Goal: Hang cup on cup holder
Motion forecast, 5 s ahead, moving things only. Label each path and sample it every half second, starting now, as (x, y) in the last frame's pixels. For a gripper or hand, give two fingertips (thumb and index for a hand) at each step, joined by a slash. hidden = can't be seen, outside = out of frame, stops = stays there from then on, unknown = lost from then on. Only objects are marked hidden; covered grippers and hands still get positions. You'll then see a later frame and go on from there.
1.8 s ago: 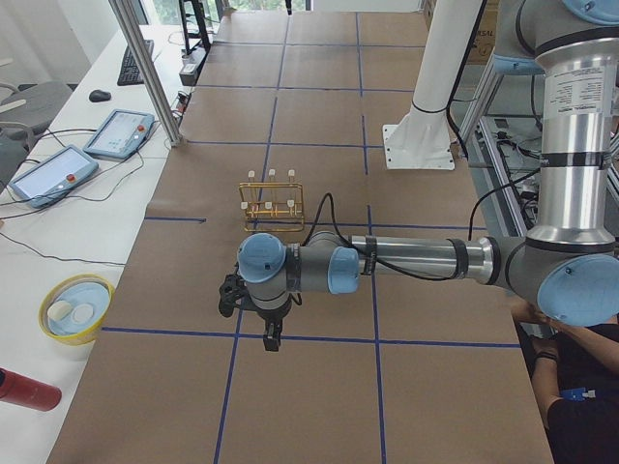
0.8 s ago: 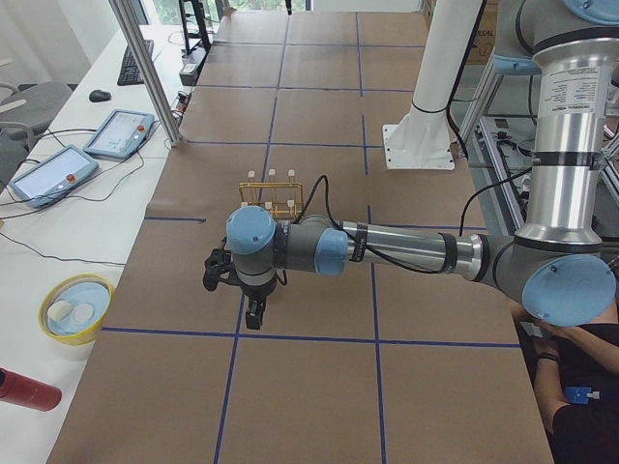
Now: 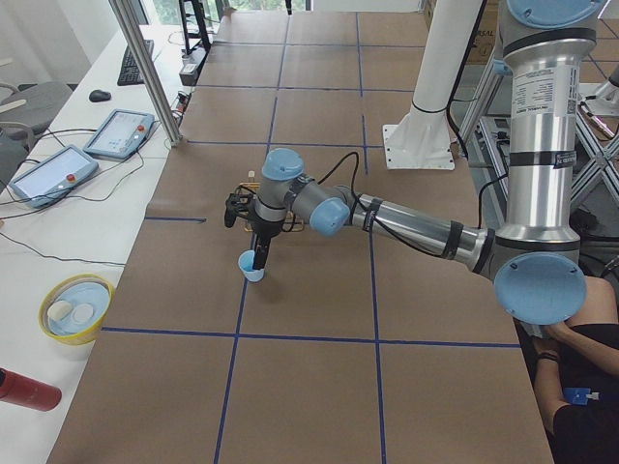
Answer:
robot's left gripper: (256, 269)/(260, 243) (274, 271)/(277, 245) (277, 277)/(275, 254) (270, 275)/(268, 251) (260, 275)/(257, 251) (254, 273)/(250, 249) (254, 271)/(251, 248) (254, 276)/(251, 253) (253, 281)/(249, 258) stops

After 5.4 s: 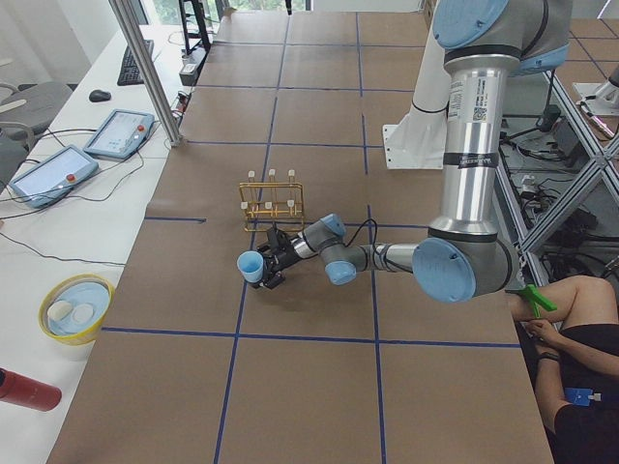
light blue cup: (251, 267) (249, 267) (247, 249) (252, 225) (265, 205) (278, 194) (287, 188) (293, 186) stops
robot's left gripper: (253, 286)/(250, 264) (250, 283)/(247, 266) (241, 263)/(240, 246) (252, 245)/(252, 226) (265, 215)/(264, 193) (278, 193)/(273, 172) (289, 182)/(280, 169) (294, 178)/(283, 175) (296, 177)/(287, 184) (294, 182)/(288, 196) (291, 177)/(287, 191)

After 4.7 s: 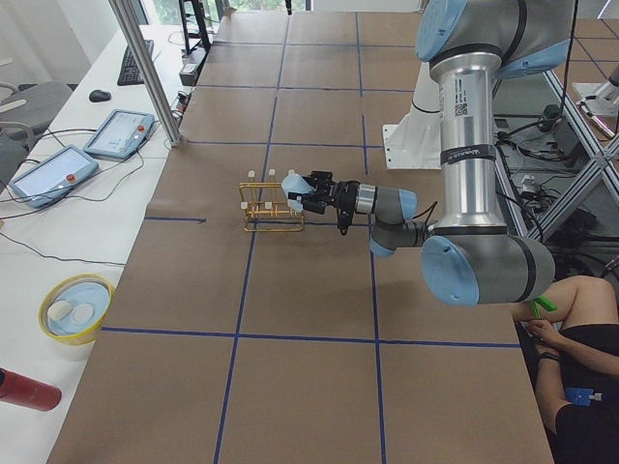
light blue cup: (296, 190) (295, 188) (293, 187) (290, 186) (288, 186) (285, 185) (281, 185) stops
robot's left gripper: (293, 180)/(288, 194) (290, 178)/(286, 192) (291, 176)/(287, 191) (290, 174)/(285, 188) (283, 174)/(279, 188) (277, 176)/(272, 189) (277, 174)/(272, 187) (276, 175)/(270, 188) stops

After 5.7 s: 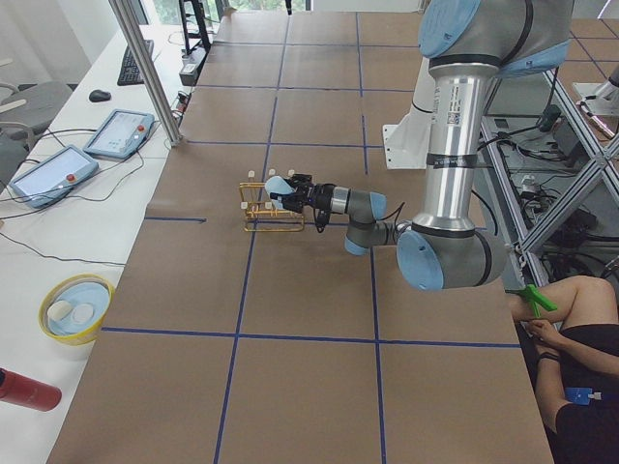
light blue cup: (279, 190) (282, 199) (286, 207) (289, 214) hidden hidden (289, 214) stops
robot's left gripper: (276, 182)/(270, 195) (278, 180)/(271, 197) (280, 175)/(271, 193) (281, 165)/(267, 174) (277, 174)/(263, 165) (262, 201)/(250, 177) (252, 238)/(242, 206) (249, 276)/(245, 242) (252, 320)/(256, 286) (268, 353)/(276, 319) (285, 356)/(296, 321)

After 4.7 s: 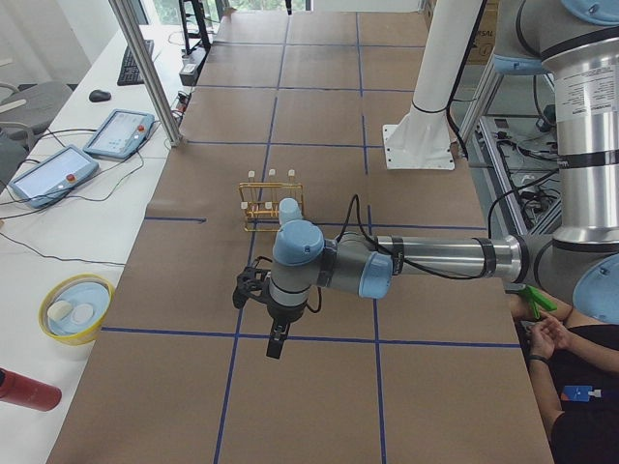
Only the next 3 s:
human hand on the left: (546, 327)/(537, 323) (553, 329)/(543, 326) (558, 331)/(546, 328) (560, 331)/(544, 328) (560, 330)/(545, 326) (561, 330)/(548, 324) (561, 330)/(550, 323)
human hand on the right: (543, 313)/(535, 324) (542, 322)/(533, 330) (541, 327)/(532, 334) (539, 325)/(531, 331) (540, 324)/(532, 331) (543, 322)/(533, 331) (546, 321)/(534, 331)
robot's left gripper: (275, 354)/(285, 321) (291, 352)/(300, 318) (293, 344)/(302, 309) (291, 338)/(300, 304) stops

